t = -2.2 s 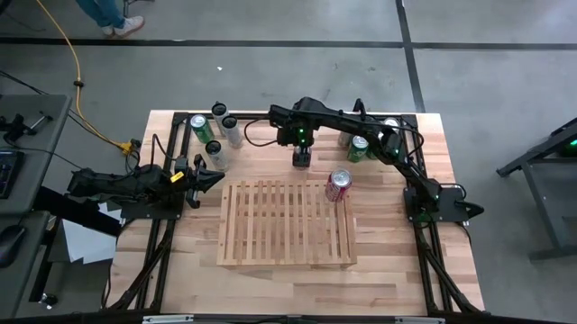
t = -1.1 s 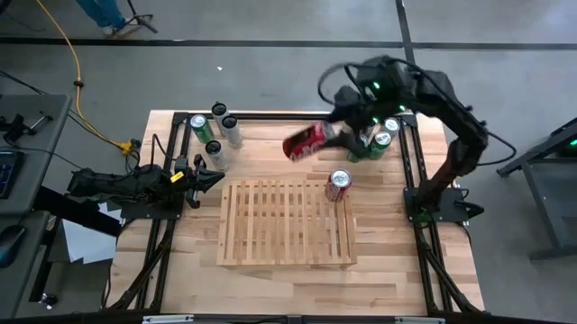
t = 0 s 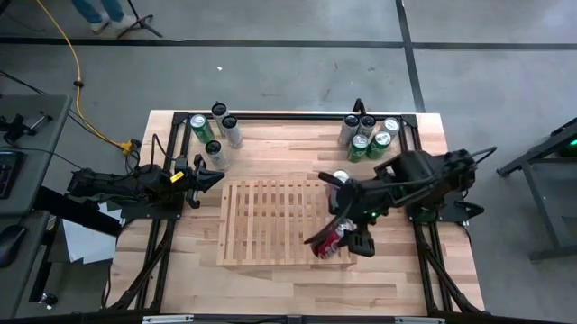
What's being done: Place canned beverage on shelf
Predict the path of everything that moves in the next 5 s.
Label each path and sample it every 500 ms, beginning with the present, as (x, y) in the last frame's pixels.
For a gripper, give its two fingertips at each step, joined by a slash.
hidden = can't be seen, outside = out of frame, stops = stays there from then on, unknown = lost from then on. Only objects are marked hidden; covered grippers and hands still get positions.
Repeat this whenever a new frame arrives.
red soda can: (331, 240) (336, 226) (342, 212) (343, 209) (343, 208) (343, 207) (343, 207) (344, 206) (344, 206) (346, 206) (349, 207)
robot's right gripper: (339, 241)/(339, 221) (360, 232)/(361, 213) (355, 216)/(358, 197) (349, 210)/(351, 192) (347, 212)/(349, 190) (337, 215)/(338, 192) (343, 212)/(344, 191) (344, 212)/(345, 190) (343, 209)/(343, 193) (334, 210)/(334, 196) (346, 188)/(347, 183)

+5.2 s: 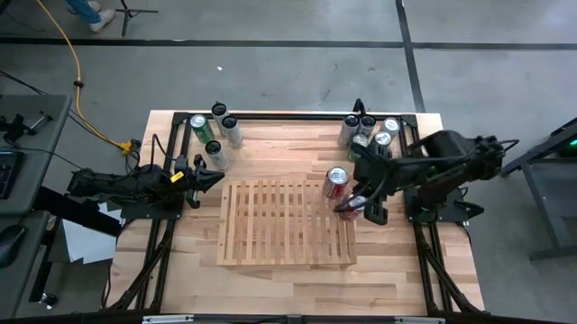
robot's right gripper: (354, 192)/(354, 191) (383, 184)/(383, 184) (369, 202)/(369, 202) (361, 207)/(361, 207) (356, 208)/(356, 208) (362, 206)/(362, 206) (361, 212)/(361, 212) (359, 211)/(359, 211) (381, 188)/(381, 188) (383, 120)/(383, 120) (379, 125)/(392, 123)

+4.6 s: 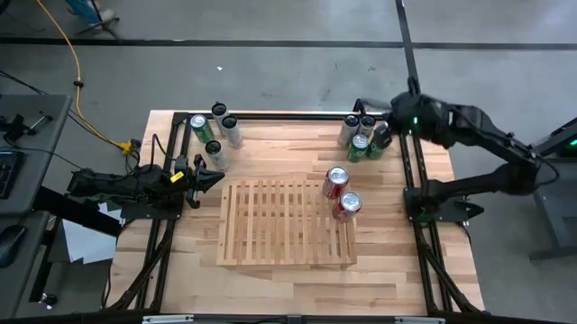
green soda can: (379, 145) (379, 145) (379, 145) (379, 146) (379, 146) (383, 148) (359, 138) (335, 127) (313, 163) (306, 181) (310, 186)
robot's right gripper: (382, 114)/(383, 114) (377, 131)/(392, 130) (380, 132)/(398, 136) (375, 132)/(392, 136) (374, 137)/(391, 140) (378, 139)/(393, 140) (380, 109)/(395, 107) (335, 126)/(344, 116) (309, 175)/(314, 158) (303, 185)/(309, 168) (309, 189)/(314, 172)

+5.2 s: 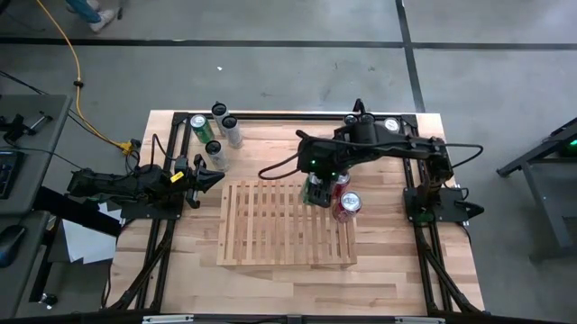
robot's left gripper: (224, 175)/(224, 176) (224, 175)/(224, 176) (224, 175)/(224, 176) (224, 175)/(224, 176) (224, 175)/(224, 175) (218, 158)/(218, 158) (210, 130)/(212, 134) (198, 116)/(214, 116) (186, 124)/(202, 121) (186, 124)/(202, 120) (192, 124)/(208, 120)
robot's right gripper: (309, 192)/(314, 175) (308, 192)/(312, 172) (306, 192)/(311, 170) (303, 169)/(309, 146) (340, 136)/(354, 116) (371, 141)/(389, 134) (356, 152)/(372, 149) (357, 145)/(372, 139) (358, 135)/(374, 131) (357, 131)/(373, 127) (354, 134)/(369, 130)

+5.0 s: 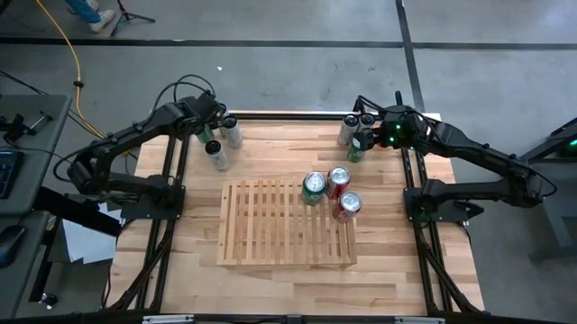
green soda can: (202, 129) (202, 129) (202, 129) (202, 129) (202, 129) (202, 129) (205, 128) (206, 128) (198, 132) (197, 116) (213, 109)
robot's left gripper: (192, 124)/(208, 120) (191, 124)/(208, 120) (195, 131)/(215, 128) (188, 129)/(208, 125) (186, 123)/(205, 117) (187, 123)/(207, 116) (194, 126)/(211, 118) (195, 126)/(209, 120) (189, 127)/(203, 123) (183, 115)/(196, 109) (194, 103)/(205, 101)

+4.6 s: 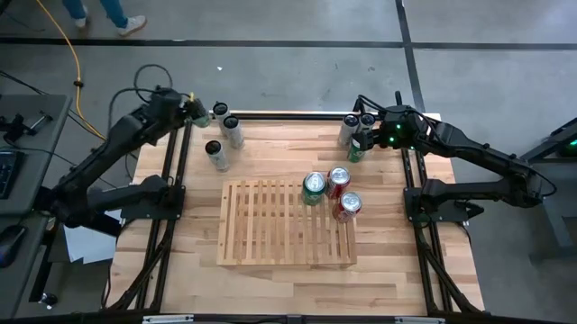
green soda can: (197, 112) (217, 108) (236, 148) (255, 188) (273, 220) (290, 220) (307, 219) (313, 218) (308, 215) stops
robot's left gripper: (182, 110)/(195, 105) (201, 105)/(210, 105) (223, 132)/(220, 142) (244, 174)/(238, 190) (271, 213)/(270, 229) (293, 207)/(286, 228) (308, 210)/(299, 230) (315, 211)/(307, 230) (317, 206)/(308, 229) (319, 203)/(311, 227) (287, 198)/(283, 216)
robot's right gripper: (353, 135)/(368, 132) (353, 135)/(368, 132) (342, 131)/(353, 128) (335, 148)/(335, 139) (346, 169)/(340, 149) (350, 164)/(347, 145) (340, 167)/(339, 149) stops

